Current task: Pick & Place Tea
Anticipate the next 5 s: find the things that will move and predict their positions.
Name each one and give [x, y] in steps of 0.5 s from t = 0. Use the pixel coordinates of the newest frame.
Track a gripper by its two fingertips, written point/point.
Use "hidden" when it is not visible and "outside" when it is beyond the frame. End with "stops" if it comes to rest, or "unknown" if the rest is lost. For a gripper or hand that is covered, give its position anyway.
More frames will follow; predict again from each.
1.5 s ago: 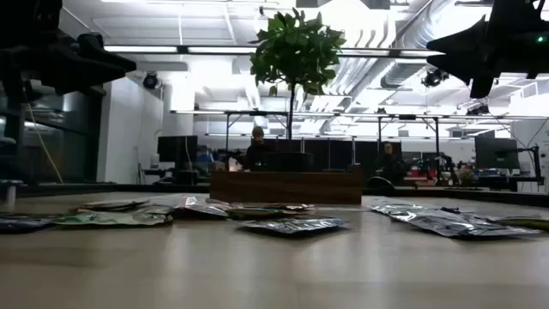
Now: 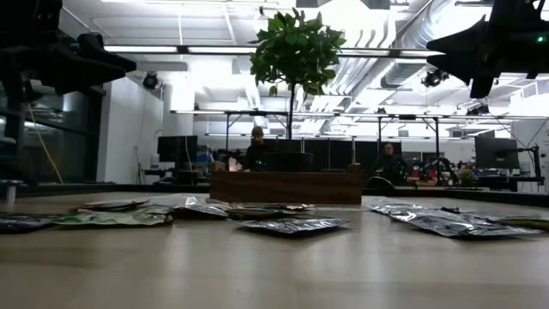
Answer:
robot's left gripper: [134, 59]/[123, 65] [134, 59]/[123, 65] [134, 59]/[123, 64] [138, 61]/[130, 67] [138, 62]/[131, 67] [140, 46]/[139, 34] [139, 43]/[139, 31] [139, 43]/[139, 33] [141, 57]/[141, 49] [141, 66]/[141, 56] [140, 80]/[139, 69]
robot's right gripper: [426, 46]/[426, 58] [426, 46]/[426, 58] [426, 46]/[426, 58] [426, 46]/[426, 58] [426, 46]/[426, 58] [426, 46]/[426, 58] [429, 34]/[429, 48] [437, 17]/[435, 33] [412, 15]/[415, 26] [344, 4]/[345, 19] [321, 86]/[328, 103]

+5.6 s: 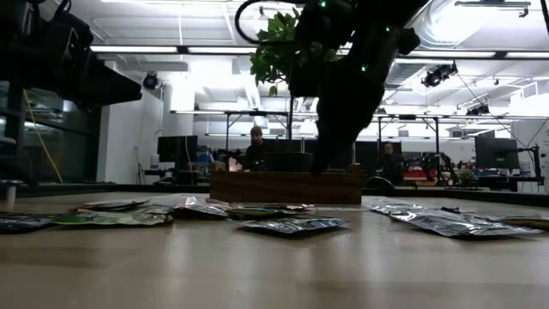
orange-red tea packet: [273, 207] [273, 207] [273, 207] [273, 207] [273, 207] [260, 206] [250, 204] [241, 203] [239, 202] stops
robot's left gripper: [141, 90]/[140, 83] [142, 100]/[139, 93] [141, 99]/[138, 92] [141, 98]/[135, 91] [139, 97]/[132, 90] stops
robot's right gripper: [313, 176]/[313, 177] [311, 180]/[298, 175] [304, 179]/[297, 174] [299, 202]/[287, 193] [299, 215]/[297, 210] [290, 218]/[293, 216] [279, 211]/[280, 211] [236, 165]/[238, 165] [243, 193]/[245, 189] [248, 216]/[251, 212] [255, 220]/[257, 217]

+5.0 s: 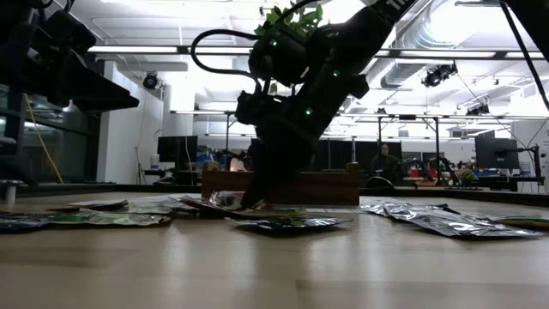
orange-red tea packet: [235, 201] [228, 188] [220, 174] [219, 156] [242, 113] [265, 71] [266, 60] [265, 59] [264, 60] [264, 64] [264, 67]
robot's left gripper: [137, 97]/[128, 89] [137, 97]/[128, 88] [137, 96]/[128, 88] [138, 97]/[131, 86] [146, 84]/[141, 76] [179, 61]/[180, 48] [238, 48]/[241, 34] [249, 48]/[252, 33] [250, 43]/[253, 28] [253, 44]/[253, 44] [253, 44]/[253, 44]
robot's right gripper: [255, 220]/[257, 217] [244, 208]/[244, 208] [232, 190]/[233, 190] [220, 150]/[221, 151] [293, 105]/[294, 106] [270, 72]/[271, 73] [263, 61]/[264, 62] [262, 57]/[263, 58] stops

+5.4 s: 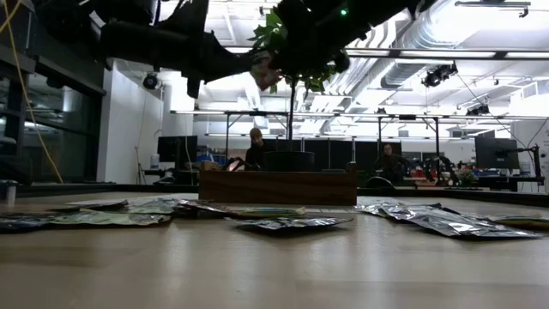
orange-red tea packet: [264, 70] [250, 108] [241, 132] [241, 140] [238, 155] [236, 161] [234, 167] stops
robot's left gripper: [251, 58]/[251, 58] [241, 97]/[241, 97] [227, 117]/[227, 117] [231, 127]/[231, 127] [227, 137]/[227, 137] [227, 138]/[226, 137] [229, 131]/[226, 126] [206, 106]/[200, 100] [164, 106]/[159, 96] [158, 98]/[154, 88] [158, 96]/[154, 86]
robot's right gripper: [272, 70]/[283, 74] [294, 82]/[306, 88] [294, 83]/[306, 89] [294, 83]/[306, 89] [294, 83]/[306, 89] [294, 84]/[306, 90] [293, 84]/[301, 95] [279, 119]/[284, 128] [251, 131]/[252, 143] [235, 155]/[240, 171] [199, 162]/[208, 173]

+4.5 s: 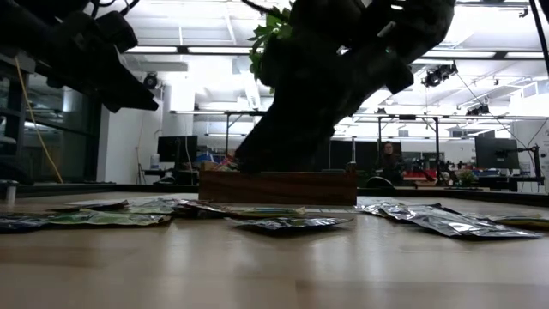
red tea packet: [202, 209] [201, 208] [201, 208] [200, 208] [197, 208] [193, 208] [198, 210] [202, 210] [188, 210] [179, 209] [179, 208]
green tea packet: [108, 219] [107, 219] [107, 219] [106, 219] [106, 218] [106, 217] [108, 218] [110, 219] [91, 218] [79, 218] [78, 218]
robot's left gripper: [158, 98]/[154, 88] [158, 96]/[154, 86] [157, 99]/[152, 89] [156, 100]/[152, 91] [154, 104]/[149, 94] [152, 105]/[148, 96] stops
robot's right gripper: [235, 155]/[240, 171] [199, 162]/[208, 173] [222, 212]/[222, 211] [234, 229]/[235, 228] [240, 233]/[240, 232] [243, 243]/[243, 243] [233, 203]/[233, 203] [202, 183]/[205, 184] [202, 248]/[209, 242] [206, 265]/[213, 261] [216, 266]/[218, 264]

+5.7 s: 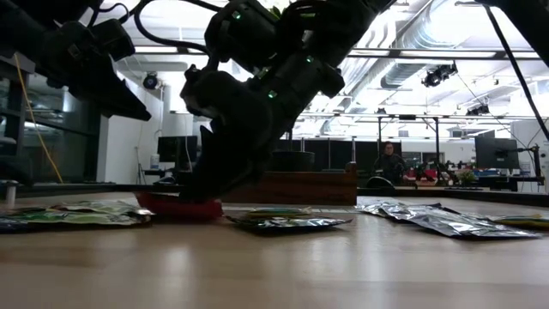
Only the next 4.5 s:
red tea packet: [179, 206] [191, 189] [203, 155] [214, 121] [211, 105] [208, 88] [206, 75] stops
robot's left gripper: [150, 109]/[145, 100] [150, 109]/[145, 100] [157, 96]/[153, 86] [170, 75]/[168, 61] [177, 65]/[177, 52] [182, 58]/[182, 44] [191, 71]/[194, 57] [194, 67]/[197, 53] [202, 71]/[202, 71] [202, 70]/[202, 70]
robot's right gripper: [209, 261]/[210, 261] [208, 205]/[209, 205] [204, 151]/[204, 151] [207, 107]/[207, 107] [212, 73]/[212, 73] [214, 71]/[214, 71] [213, 70]/[213, 70] [212, 70]/[212, 70] [211, 70]/[211, 70] [213, 59]/[216, 59]

